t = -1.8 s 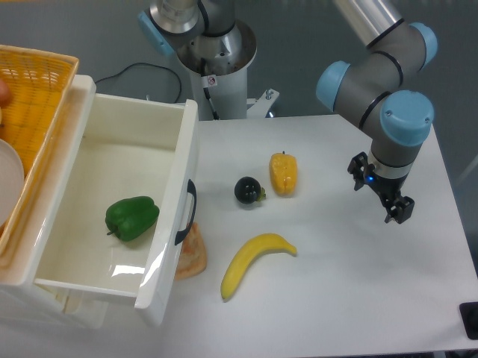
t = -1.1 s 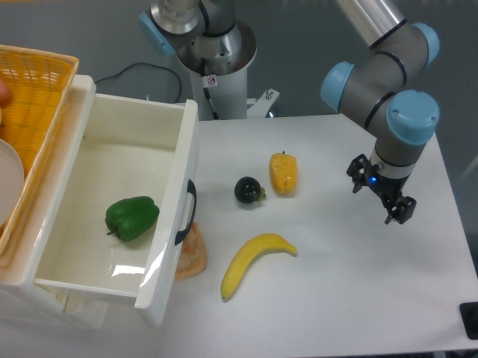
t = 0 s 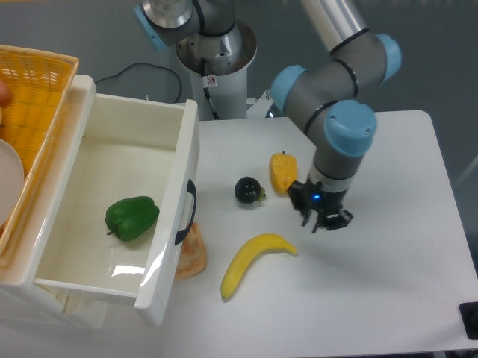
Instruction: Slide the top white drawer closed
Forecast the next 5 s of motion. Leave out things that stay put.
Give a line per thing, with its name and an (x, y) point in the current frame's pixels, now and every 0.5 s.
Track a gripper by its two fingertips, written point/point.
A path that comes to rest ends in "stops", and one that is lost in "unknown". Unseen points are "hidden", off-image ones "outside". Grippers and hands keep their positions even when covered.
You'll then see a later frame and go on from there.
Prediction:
white drawer with black handle: (119, 207) (119, 207) (119, 207) (119, 207) (119, 207) (119, 207) (114, 205) (106, 204) (96, 202) (84, 201) (74, 201)
green bell pepper: (132, 218) (132, 218) (132, 218) (132, 218) (132, 218) (132, 218) (126, 216) (117, 214) (108, 213) (95, 212) (84, 211)
gripper: (316, 227)/(307, 221) (258, 231)/(258, 231) (228, 230)/(228, 230) (217, 221)/(217, 221) (210, 214)/(210, 214) (201, 210)/(201, 210) (194, 206)/(194, 206) (186, 203)/(186, 203) (177, 199)/(177, 199) (164, 200)/(164, 200) (155, 199)/(155, 199)

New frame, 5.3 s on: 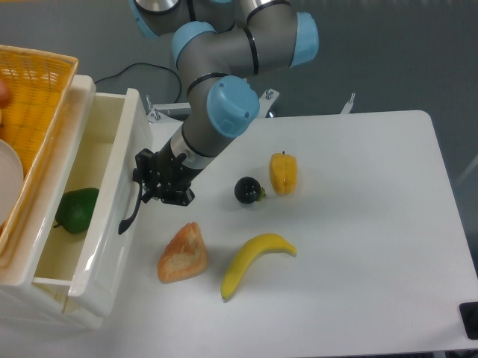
white drawer with black handle: (67, 200) (60, 198) (52, 197) (47, 197) (41, 196) (36, 196) (34, 196) (33, 195) (33, 195) (47, 197) (65, 199)
green bell pepper: (78, 210) (70, 209) (63, 208) (57, 207) (53, 207) hidden hidden hidden hidden hidden hidden
gripper: (149, 197)/(149, 197) (141, 193)/(141, 193) (135, 192)/(135, 192) (127, 190)/(127, 190) (122, 189)/(122, 189) (118, 189)/(118, 189) (115, 188)/(115, 188) (129, 196)/(122, 188) (209, 208)/(179, 185) (305, 193)/(266, 172) (367, 168)/(329, 146)

